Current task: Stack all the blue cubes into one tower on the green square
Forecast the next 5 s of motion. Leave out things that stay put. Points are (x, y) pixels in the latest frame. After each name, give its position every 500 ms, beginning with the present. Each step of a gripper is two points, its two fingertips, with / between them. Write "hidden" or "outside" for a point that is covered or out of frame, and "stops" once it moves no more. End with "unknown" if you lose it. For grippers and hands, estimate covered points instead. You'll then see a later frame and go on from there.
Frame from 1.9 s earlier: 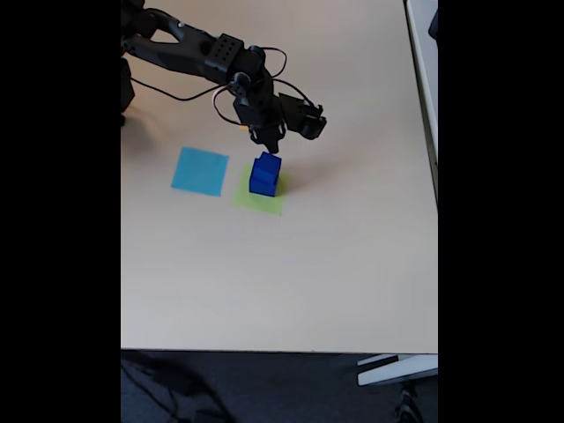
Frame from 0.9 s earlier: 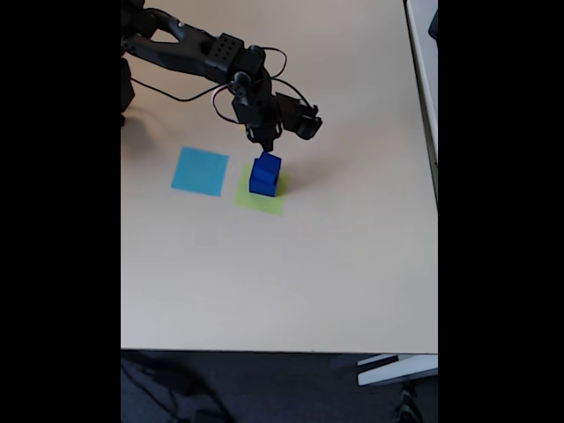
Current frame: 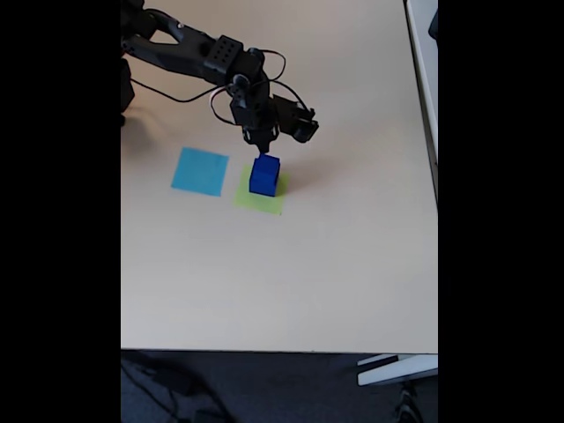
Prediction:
gripper: (267, 149)/(267, 149) (264, 149)/(264, 149) (262, 148)/(262, 148) (264, 137)/(264, 137) (297, 133)/(297, 133) (301, 171)/(301, 171) (299, 174)/(299, 174) (294, 170)/(294, 170) (289, 170)/(289, 170) (284, 169)/(284, 169) (296, 167)/(296, 167)

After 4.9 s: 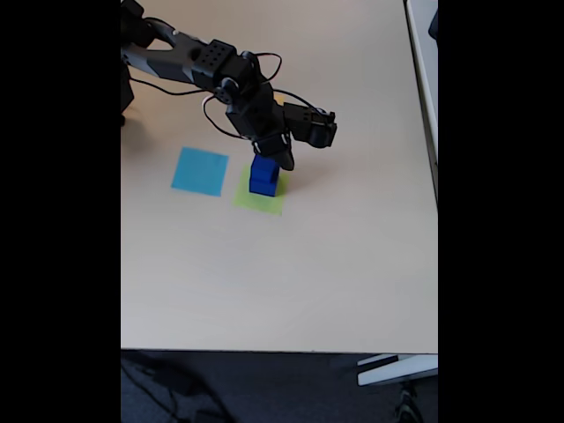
gripper: (294, 167)/(294, 167) (286, 176)/(286, 176) (276, 186)/(276, 186) (270, 186)/(270, 186) (269, 185)/(269, 185) (270, 184)/(270, 184) stops

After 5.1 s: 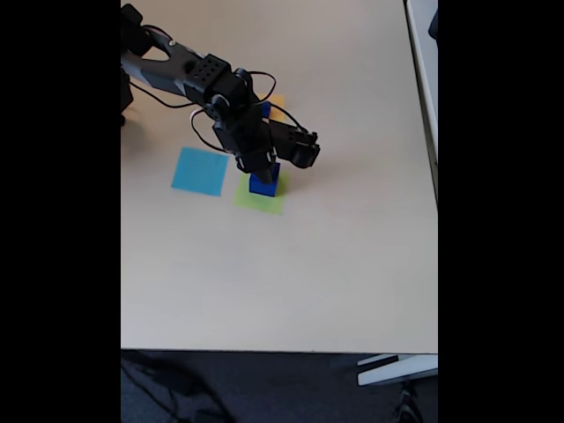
gripper: (271, 180)/(271, 180) (272, 180)/(272, 180) (273, 178)/(273, 178) (273, 180)/(273, 180) (256, 188)/(256, 188) (247, 177)/(247, 177) (244, 167)/(244, 167) (245, 165)/(245, 165) (249, 165)/(249, 165) stops

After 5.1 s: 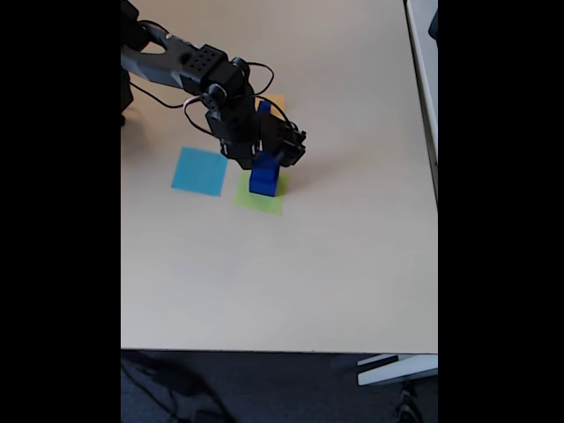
gripper: (252, 165)/(252, 166) (251, 167)/(251, 167) (247, 165)/(247, 165) (247, 165)/(247, 165) (250, 164)/(250, 164) (253, 163)/(253, 163) (252, 161)/(252, 161) (244, 149)/(244, 149) (273, 95)/(273, 95) (325, 82)/(325, 82) (349, 60)/(350, 60)

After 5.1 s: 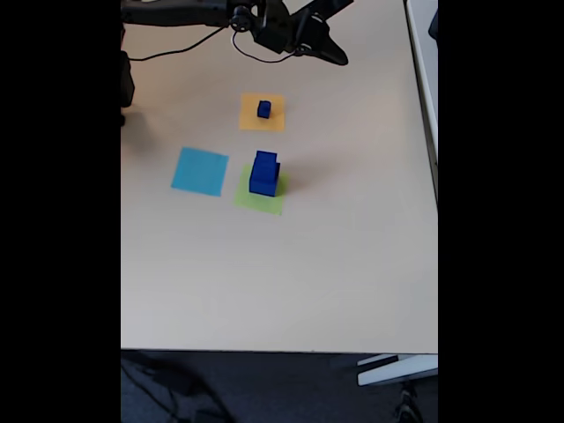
gripper: (349, 61)/(349, 61) (332, 71)/(333, 72) (285, 84)/(285, 86) (279, 86)/(278, 95) (272, 92)/(271, 100) (272, 97)/(271, 105) (270, 100)/(270, 108) (269, 102)/(269, 104) (272, 105)/(272, 107) (287, 108)/(287, 110) (278, 135)/(278, 138)

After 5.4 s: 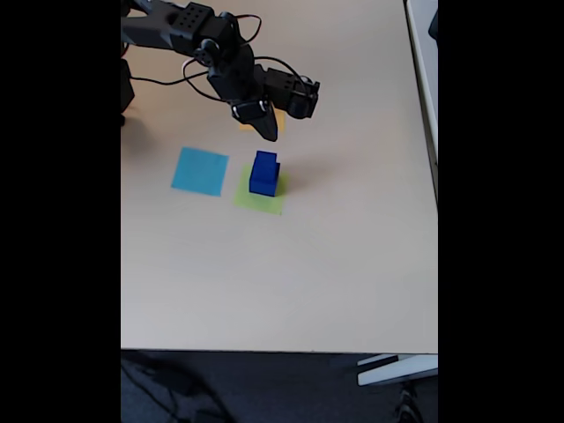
gripper: (278, 134)/(278, 136) (249, 137)/(248, 139) (227, 133)/(226, 135) (219, 144)/(219, 146) (206, 158)/(206, 160) (201, 160)/(201, 162) (200, 162)/(198, 167) (216, 154)/(213, 164) (262, 101)/(260, 112) (291, 93)/(289, 106) (285, 81)/(278, 108)

